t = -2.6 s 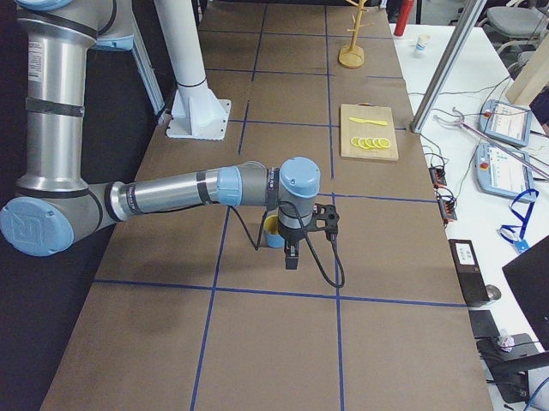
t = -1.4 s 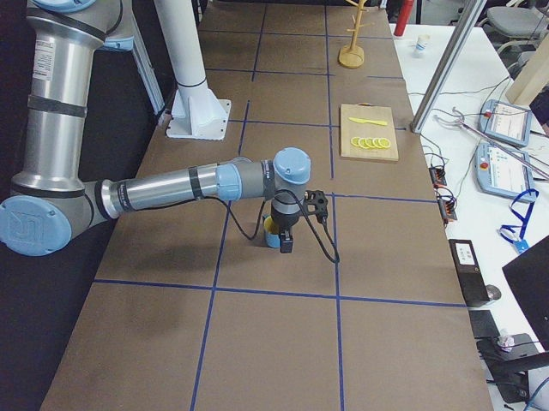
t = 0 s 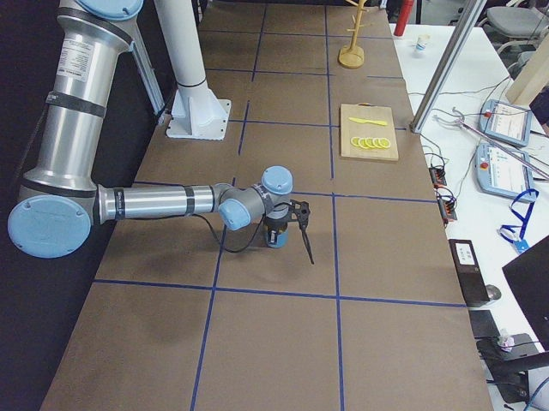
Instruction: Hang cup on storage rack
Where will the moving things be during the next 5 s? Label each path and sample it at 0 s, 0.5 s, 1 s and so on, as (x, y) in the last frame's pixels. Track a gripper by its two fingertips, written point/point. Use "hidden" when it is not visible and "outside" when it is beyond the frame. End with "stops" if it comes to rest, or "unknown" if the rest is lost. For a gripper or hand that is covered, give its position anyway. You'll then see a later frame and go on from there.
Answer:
blue cup with yellow interior: (274, 232) (285, 197) (295, 160) (303, 118) (308, 115) stops
robot's left gripper: outside outside outside outside outside outside outside/(308, 0) (319, 34)/(308, 41) (317, 67)/(303, 74) (316, 84)/(301, 90) (306, 94)/(291, 99)
robot's right gripper: (274, 229)/(273, 243) (278, 220)/(278, 221) (294, 155)/(294, 156) (302, 116)/(302, 117) (307, 115)/(307, 116) (307, 118)/(306, 119) (312, 96)/(310, 109) (322, 101)/(317, 120) (328, 113)/(324, 133) (328, 123)/(325, 143) (328, 124)/(325, 144)

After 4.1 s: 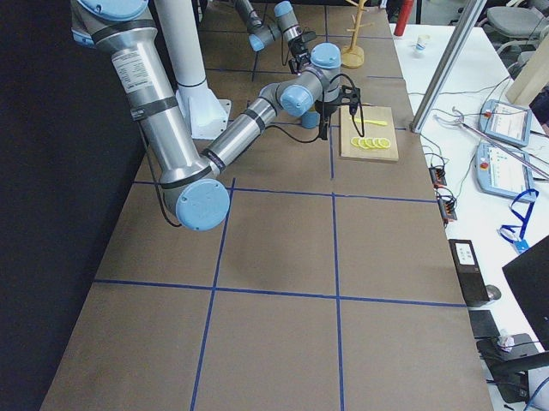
blue cup with yellow interior: (309, 116) (309, 116) (309, 116) (309, 116) (309, 116) (309, 116) (309, 116) (309, 116) hidden (353, 57) (359, 45)
robot's left gripper: (317, 74)/(303, 80) (314, 87)/(299, 92) (305, 97)/(290, 101) (306, 101)/(292, 107) (307, 104)/(295, 109) (306, 106)/(297, 110) (306, 107)/(299, 110) (304, 107)/(301, 109) (313, 97)/(310, 98) (331, 73)/(330, 72) (348, 46)/(348, 44)
robot's right gripper: (328, 118)/(325, 138) (328, 123)/(325, 143) (328, 125)/(325, 145) (328, 125)/(325, 145) (328, 125)/(325, 145) (328, 125)/(325, 145) (328, 125)/(325, 145) (328, 126)/(325, 146) stops

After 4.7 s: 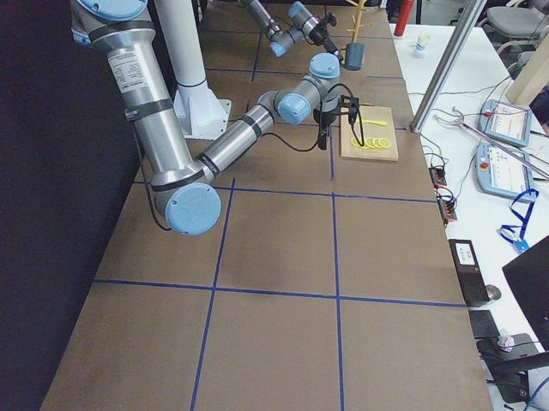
blue cup with yellow interior: (353, 57) (363, 37) (372, 18) (374, 11) (373, 11) (372, 11) (369, 12) (367, 13) stops
robot's left gripper: (340, 60)/(340, 59) (352, 36)/(353, 33) (364, 14)/(367, 10) (365, 12)/(368, 7) (365, 7)/(368, 3) (363, 9)/(365, 5) (360, 10)/(362, 6) (358, 10)/(361, 6) (356, 12)/(359, 7) (350, 15)/outside (339, 12)/outside

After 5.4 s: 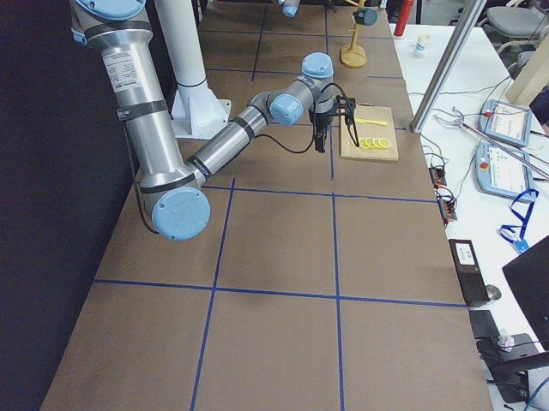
robot's left gripper: (337, 8)/outside outside/(341, 3) outside/(337, 3) outside outside outside stops
robot's right gripper: (325, 131)/(322, 151) (324, 157)/(324, 178) (312, 192)/(315, 216) (302, 221)/(305, 247) (292, 237)/(296, 265) (290, 244)/(293, 272) (288, 252)/(290, 281) (288, 254)/(290, 283) (294, 250)/(297, 279) stops

